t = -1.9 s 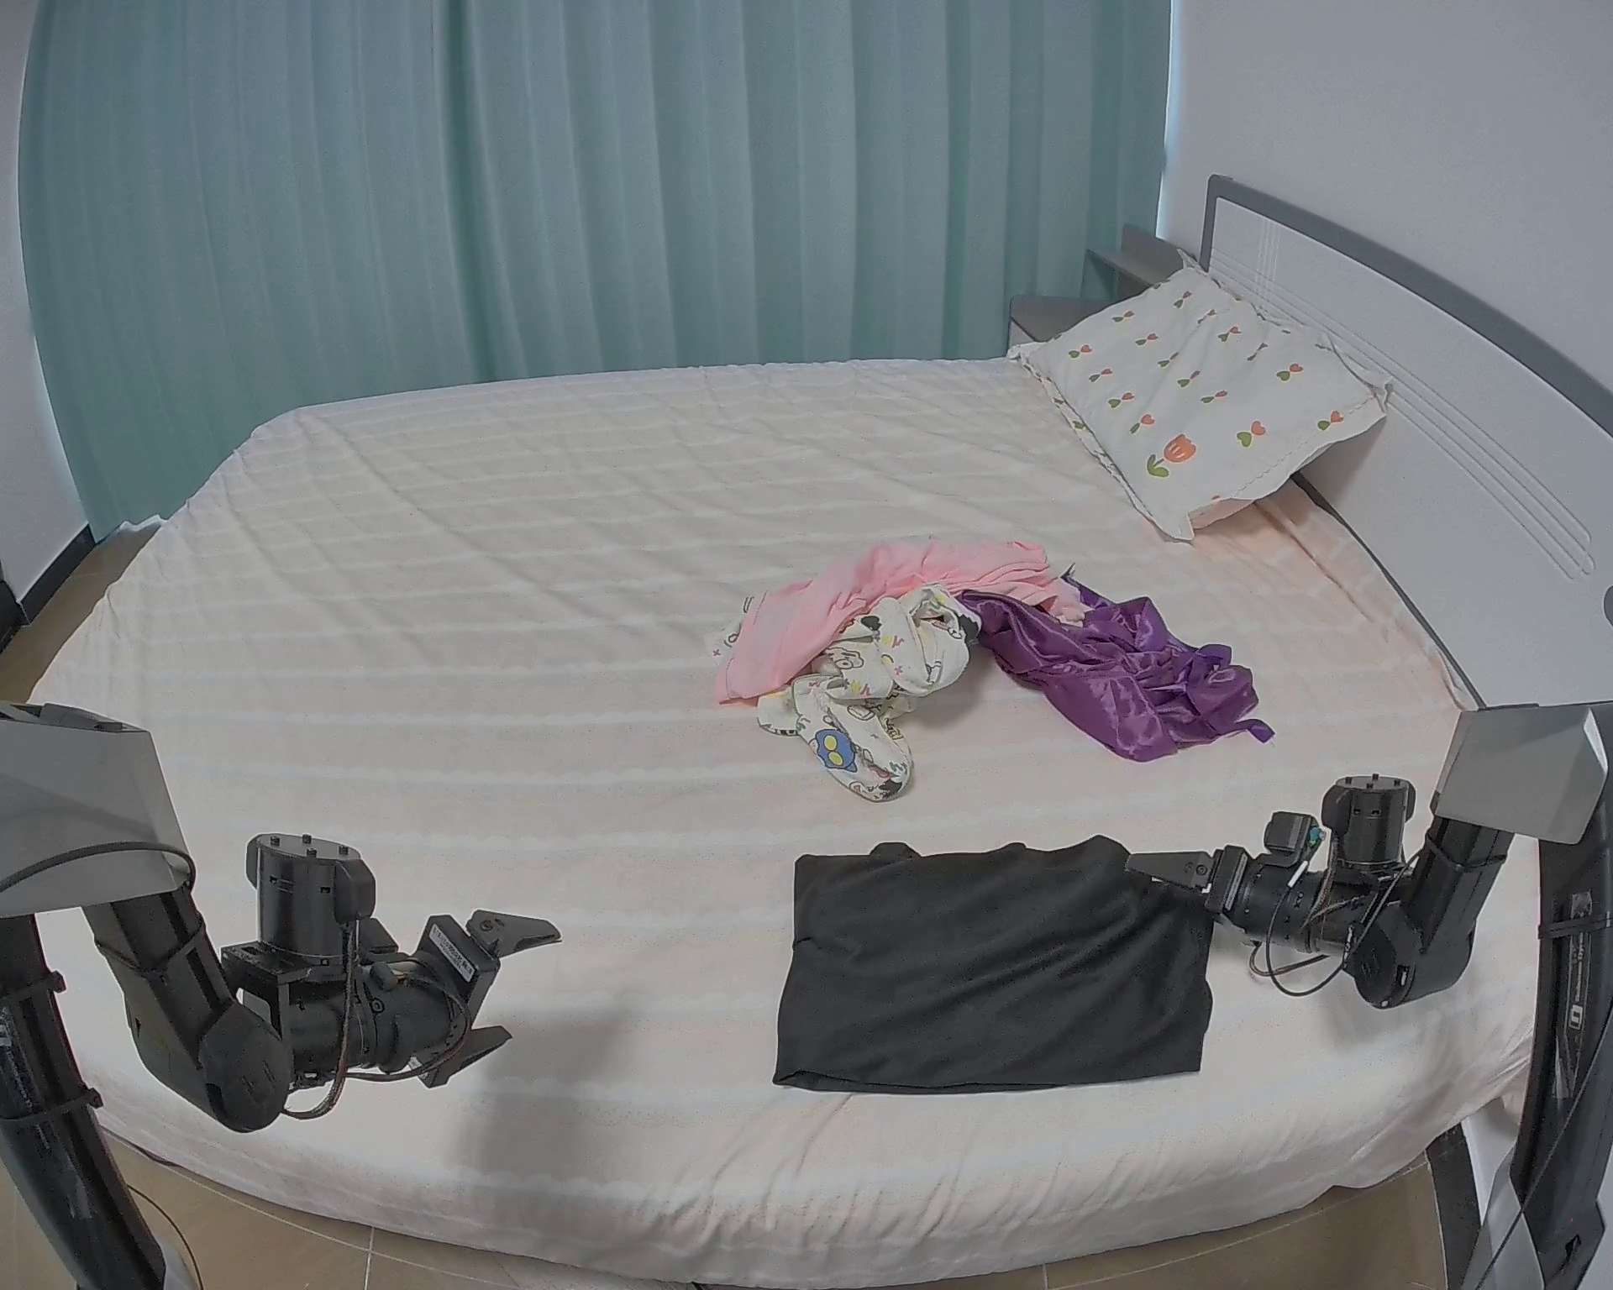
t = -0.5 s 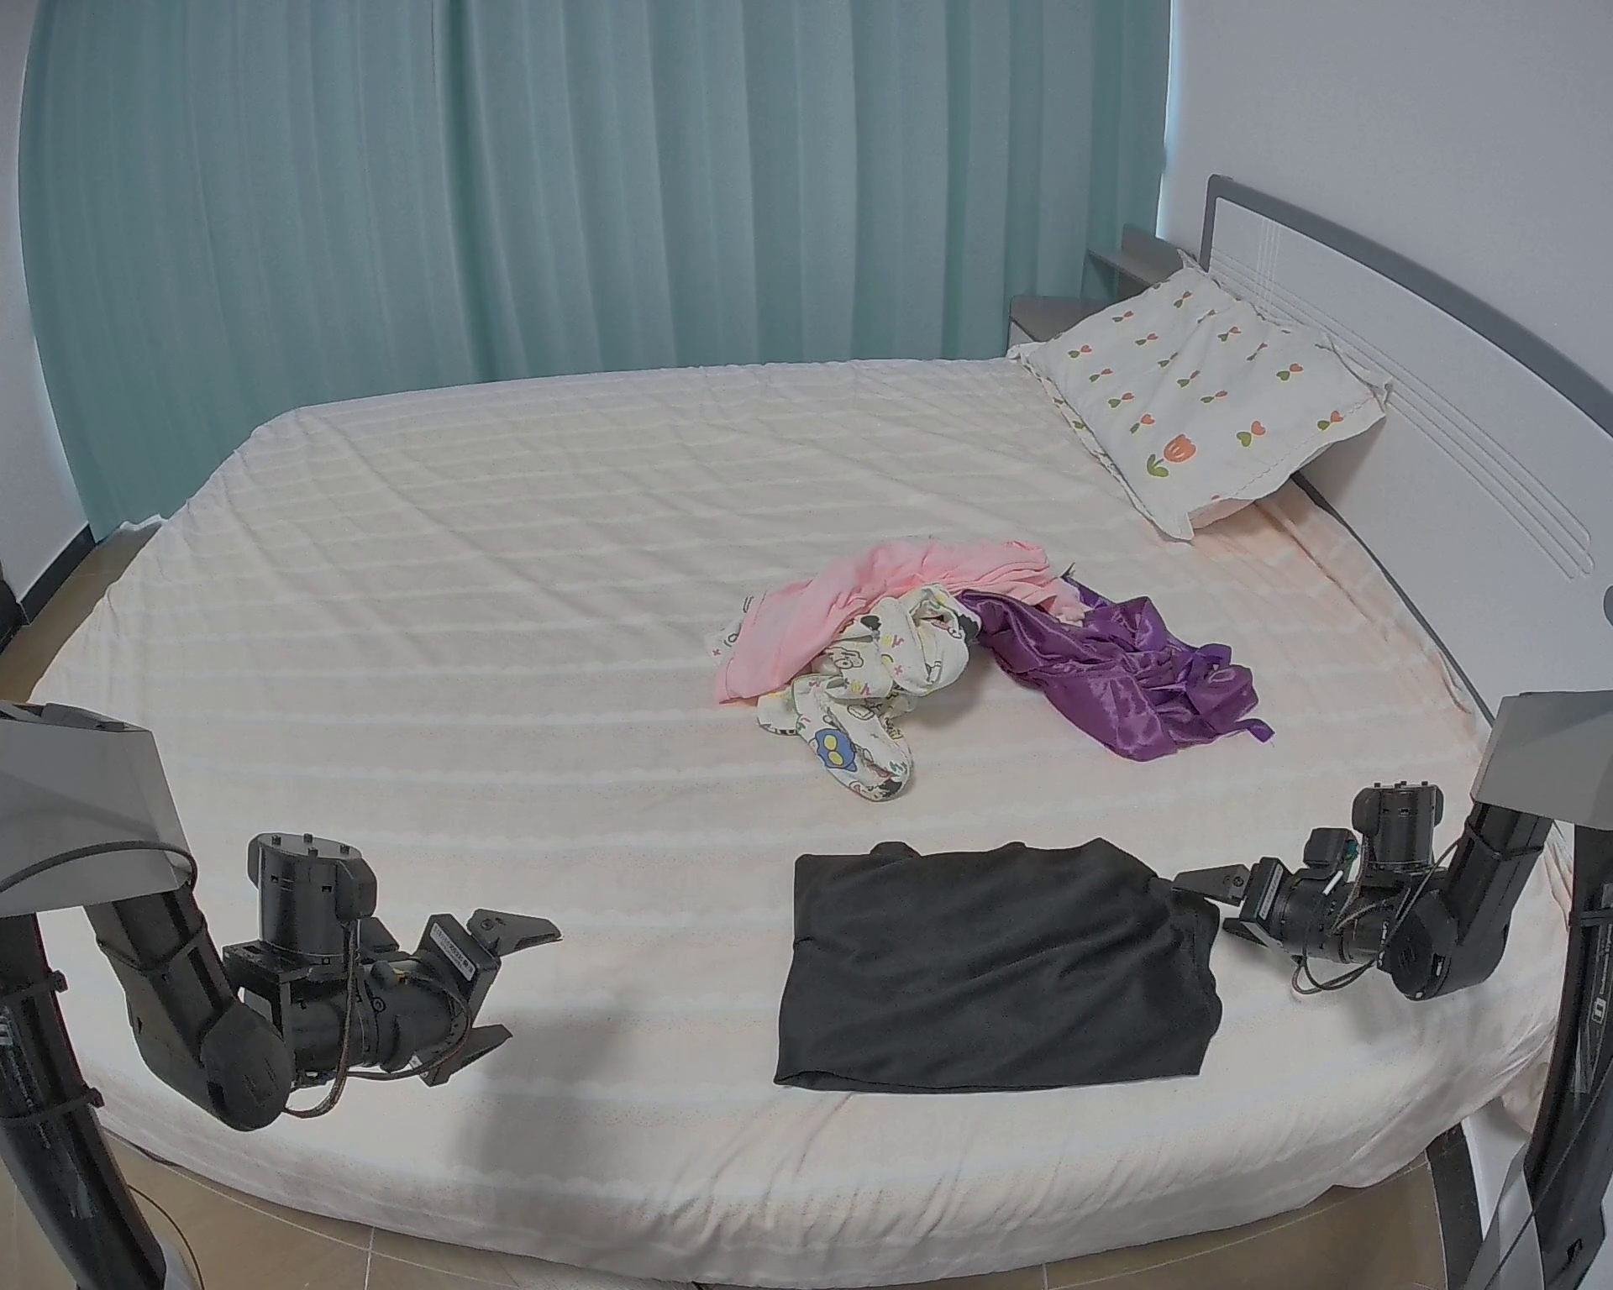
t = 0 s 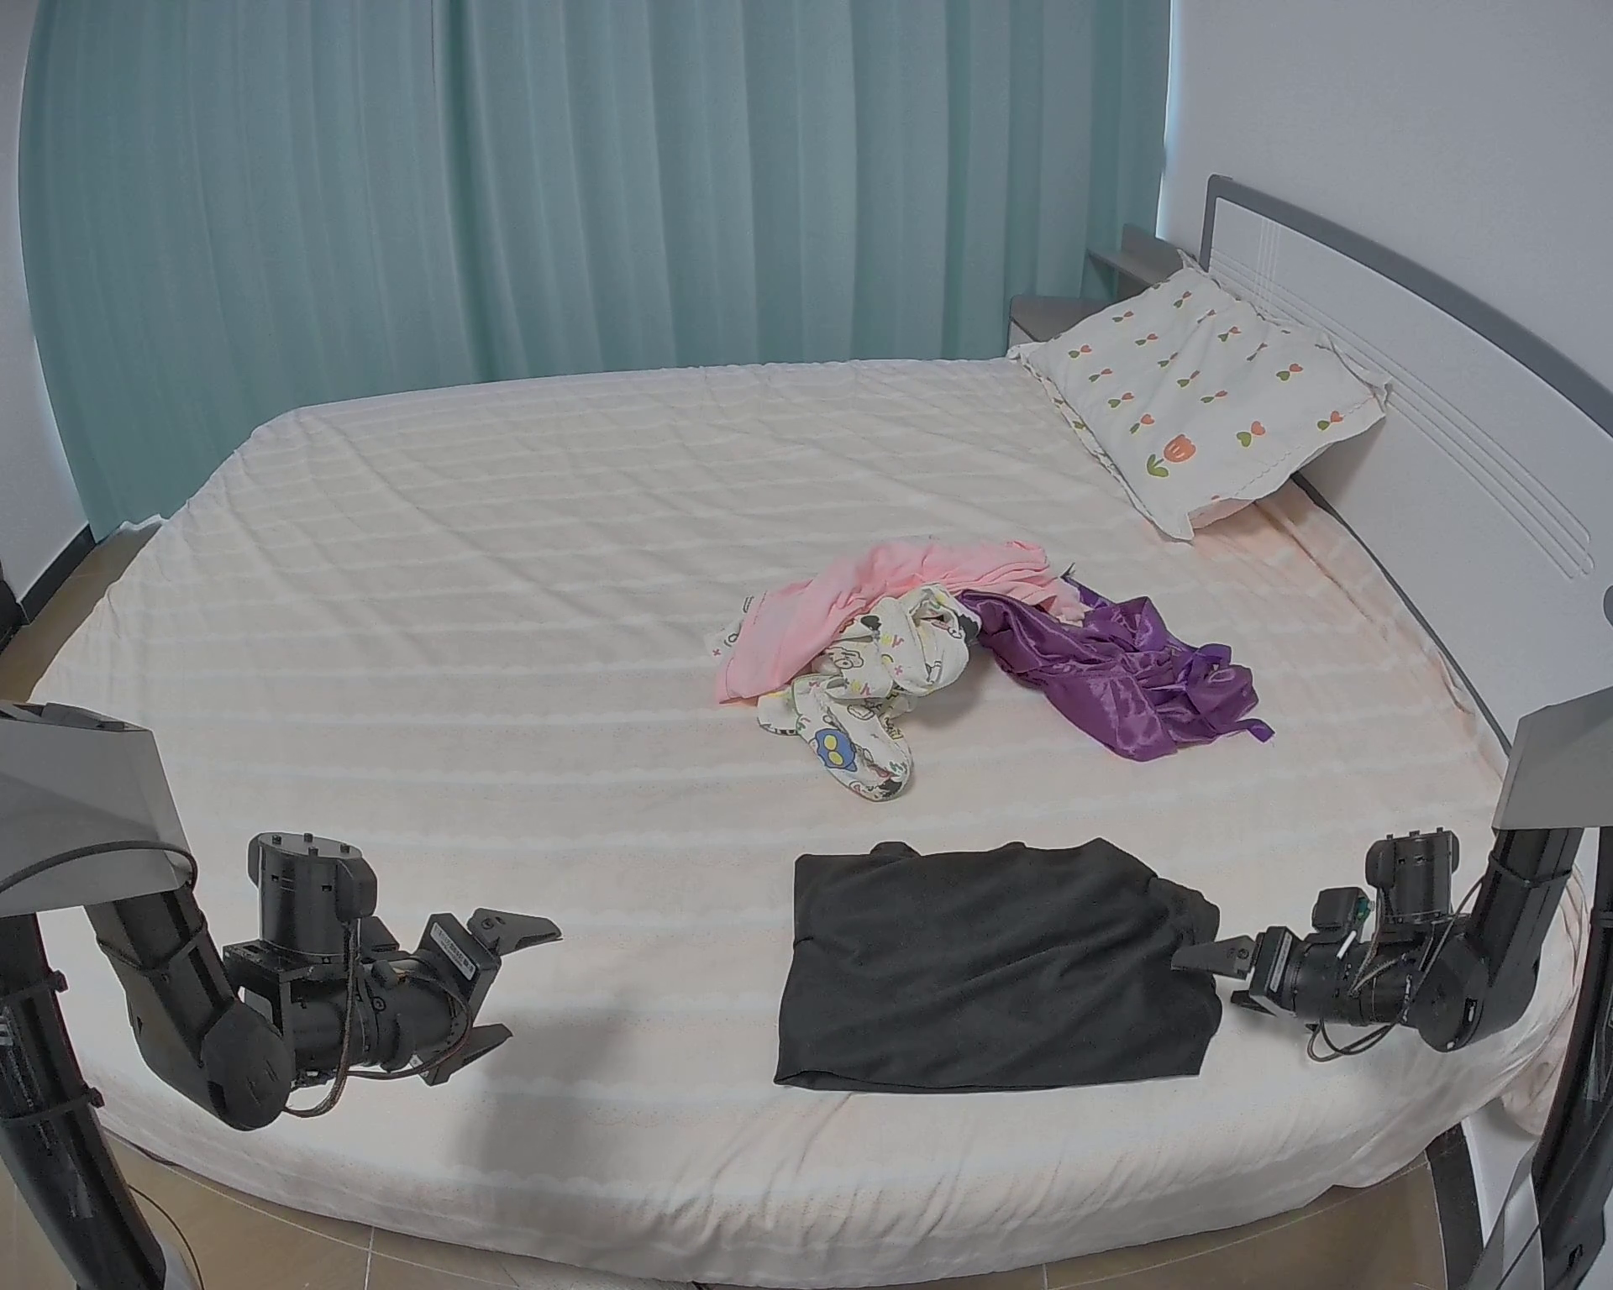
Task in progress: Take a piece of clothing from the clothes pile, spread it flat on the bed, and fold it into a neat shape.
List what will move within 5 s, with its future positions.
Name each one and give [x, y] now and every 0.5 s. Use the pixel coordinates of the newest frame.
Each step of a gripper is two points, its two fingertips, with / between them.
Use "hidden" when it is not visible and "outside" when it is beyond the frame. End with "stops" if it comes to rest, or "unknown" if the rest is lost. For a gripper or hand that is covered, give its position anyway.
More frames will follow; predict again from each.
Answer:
black folded garment: [993, 970] [993, 970] [1006, 973] [1006, 974] [1006, 975] [1007, 974] [1011, 968] [1011, 955] [1010, 939] [992, 928] [931, 934]
robot's left gripper: [506, 1029]/[554, 932] [506, 1029]/[555, 932] [506, 1030]/[554, 933] [506, 1029]/[555, 932] [507, 1029]/[555, 932] [507, 1029]/[556, 932] [507, 1031]/[556, 934] [507, 1029]/[556, 932] [507, 1030]/[555, 933] [506, 1025]/[554, 927] [572, 1022]/[638, 933]
robot's right gripper: [1178, 954]/[1234, 993] [1195, 1035]/[1202, 1038] [1224, 1052]/[1228, 1053] [1216, 988]/[1277, 1008] [1173, 858]/[1226, 902] [1145, 874]/[1165, 893] [1178, 864]/[1181, 867] [1166, 833]/[1208, 887] [1184, 829]/[1228, 888] stops

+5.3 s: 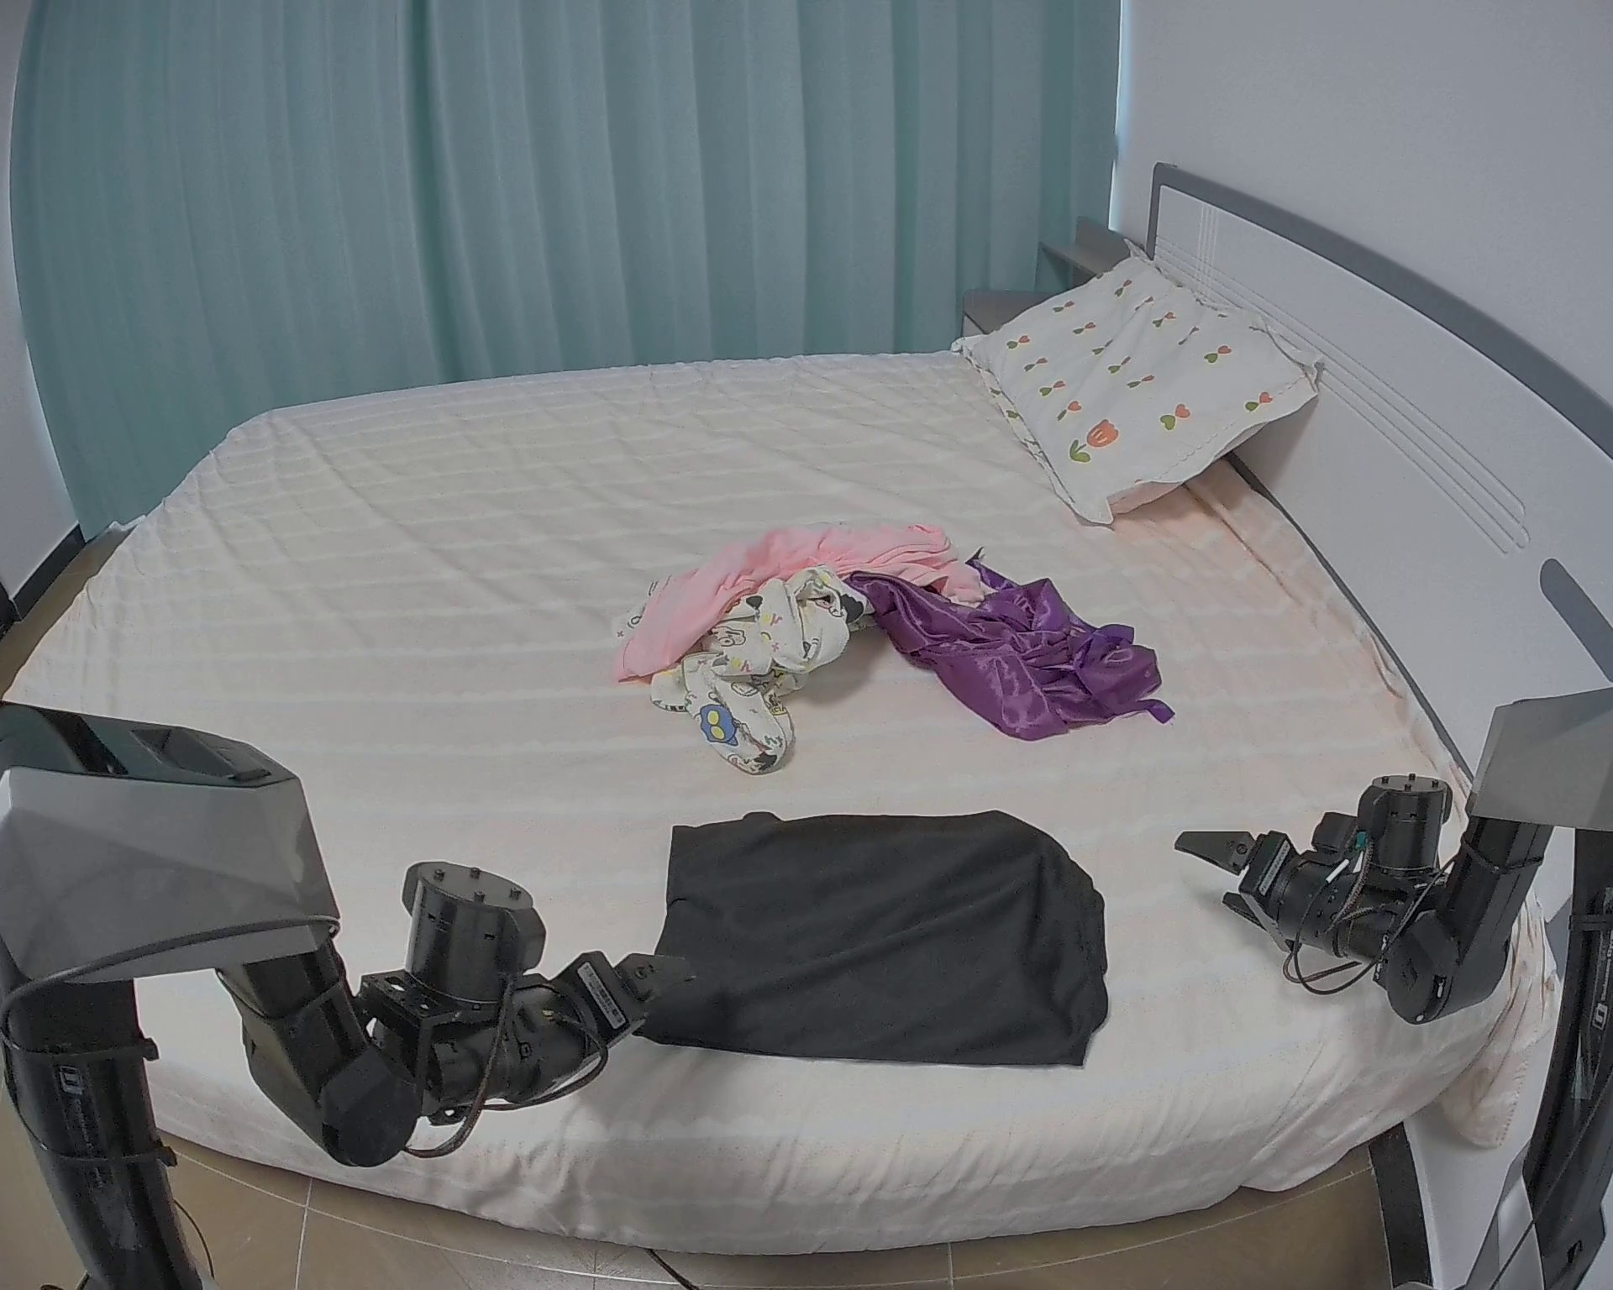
robot's left gripper: [595, 1034]/[680, 965] [607, 1045]/[702, 987] [635, 1070]/[641, 1067] [625, 1102]/[633, 1099] [577, 1043]/[674, 982] [604, 915]/[686, 845] [643, 888]/[707, 840] [650, 857]/[655, 853] [616, 877]/[664, 832] [528, 859]/[601, 778] [396, 847]/[480, 776]
robot's right gripper: [1181, 839]/[1226, 896] [1176, 846]/[1221, 902] [1175, 848]/[1221, 903] [1175, 848]/[1221, 904] [1175, 849]/[1221, 905] [1175, 851]/[1220, 908] [1171, 858]/[1217, 913] [1169, 864]/[1216, 918] [1169, 862]/[1217, 916] [1209, 798]/[1256, 855] [1326, 810]/[1369, 860]

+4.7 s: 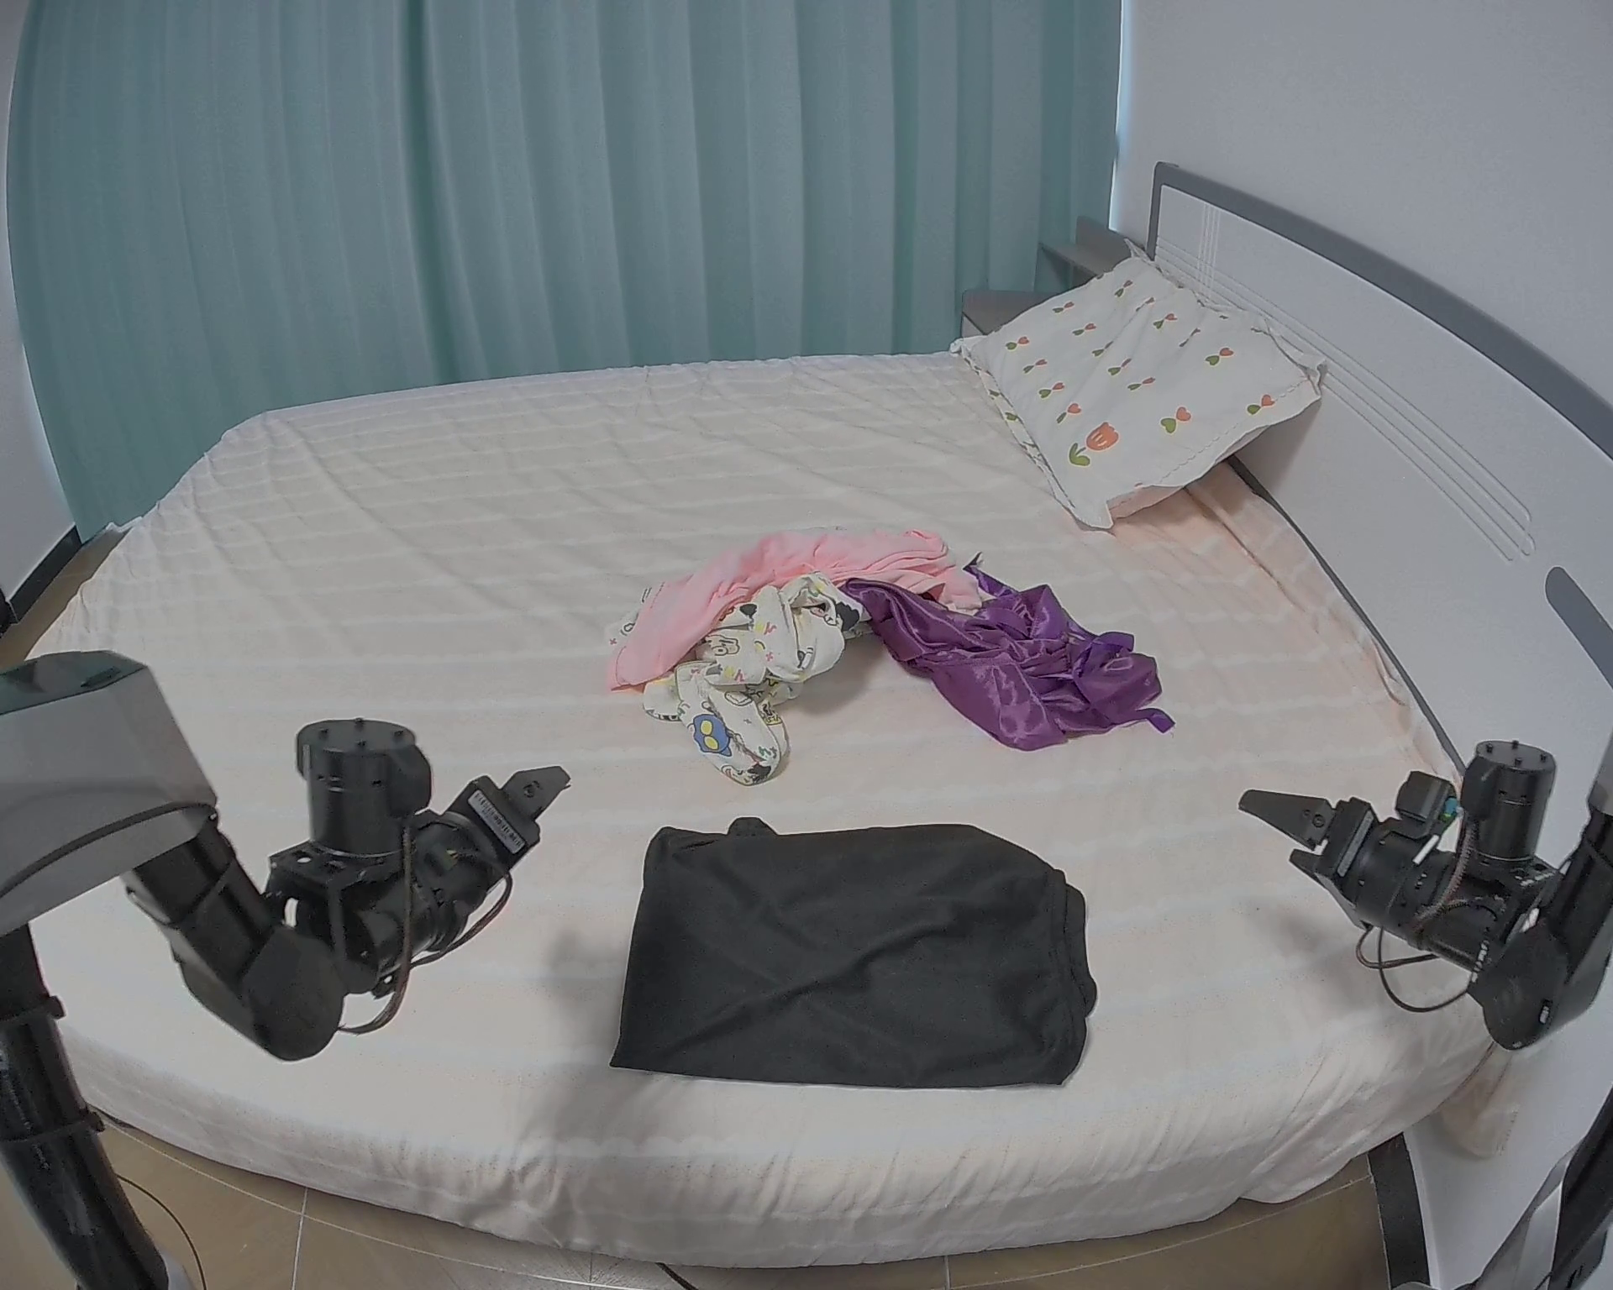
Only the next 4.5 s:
robot's left gripper: [485, 860]/[562, 780] [316, 839]/[398, 772] [153, 927]/[234, 887] [35, 1021]/[110, 1015] outside/[86, 1060] [57, 1059]/[165, 1114] [82, 1076]/[198, 1143] stops
robot's right gripper: [1246, 798]/[1292, 854] [1379, 822]/[1417, 865] [1471, 988]/[1506, 979] [1520, 1077]/[1563, 1033] [1521, 1080]/[1605, 1024] stops

